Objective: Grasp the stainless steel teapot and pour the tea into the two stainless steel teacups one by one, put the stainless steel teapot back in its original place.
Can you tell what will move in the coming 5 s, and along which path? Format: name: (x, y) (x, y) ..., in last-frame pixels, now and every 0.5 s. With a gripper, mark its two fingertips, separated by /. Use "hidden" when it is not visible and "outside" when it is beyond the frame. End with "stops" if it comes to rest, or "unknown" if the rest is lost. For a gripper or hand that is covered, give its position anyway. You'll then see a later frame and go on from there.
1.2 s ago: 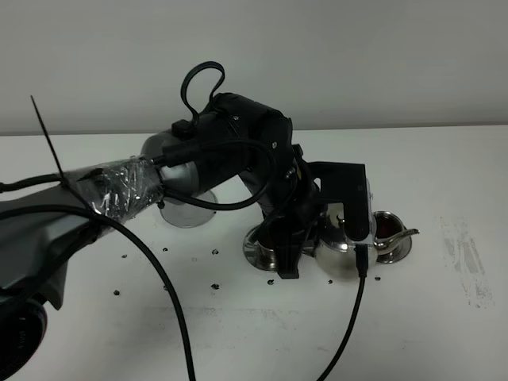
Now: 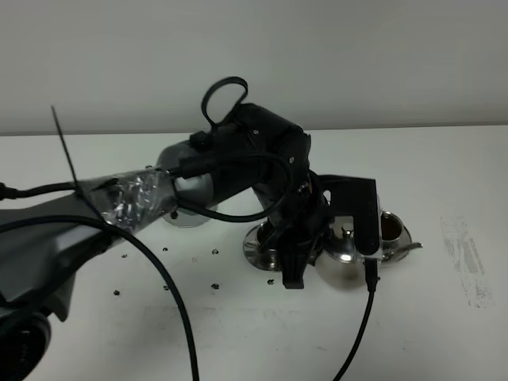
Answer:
stainless steel teapot: (352, 252) (250, 198) (215, 186) (198, 185) (183, 185) (180, 189) (181, 188) (182, 189) (183, 191) stops
black robot gripper: (295, 285)/(311, 263) (203, 241)/(213, 220) (181, 226)/(184, 208) (178, 218)/(173, 204) (175, 212)/(164, 201) (171, 216)/(161, 205) (172, 215)/(162, 204) (172, 216)/(162, 205) (172, 217)/(162, 205) (172, 210)/(163, 196) (141, 197)/(135, 177)

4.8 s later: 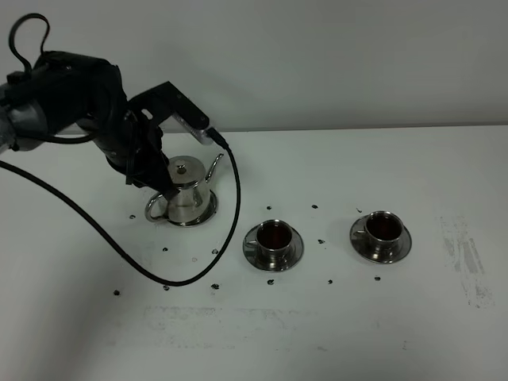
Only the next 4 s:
black robot gripper: (172, 197)/(164, 181) (94, 198)/(90, 171) outside outside outside outside outside outside outside

